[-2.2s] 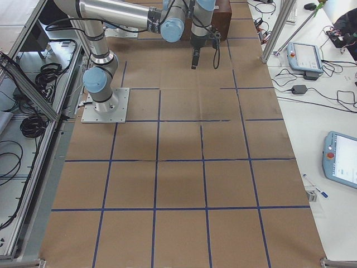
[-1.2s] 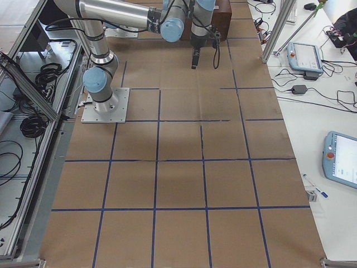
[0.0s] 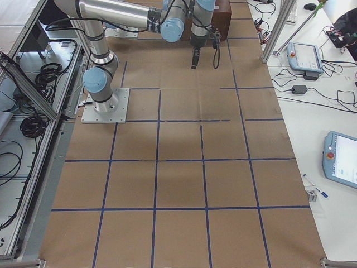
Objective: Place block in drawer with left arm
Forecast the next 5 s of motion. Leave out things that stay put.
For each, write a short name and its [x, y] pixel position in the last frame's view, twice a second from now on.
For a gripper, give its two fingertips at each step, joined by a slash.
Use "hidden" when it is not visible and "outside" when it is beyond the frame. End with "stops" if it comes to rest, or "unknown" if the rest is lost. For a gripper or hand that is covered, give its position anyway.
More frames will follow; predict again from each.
robot's left gripper: outside/[183, 3] outside/[183, 3] outside/[184, 1] outside outside outside outside outside outside outside outside

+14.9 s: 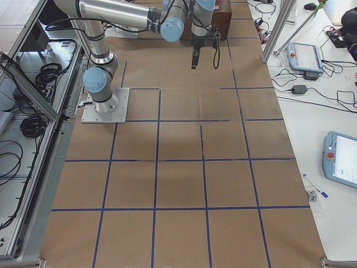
robot's left gripper: outside outside outside outside outside outside outside outside/[194, 5] stops

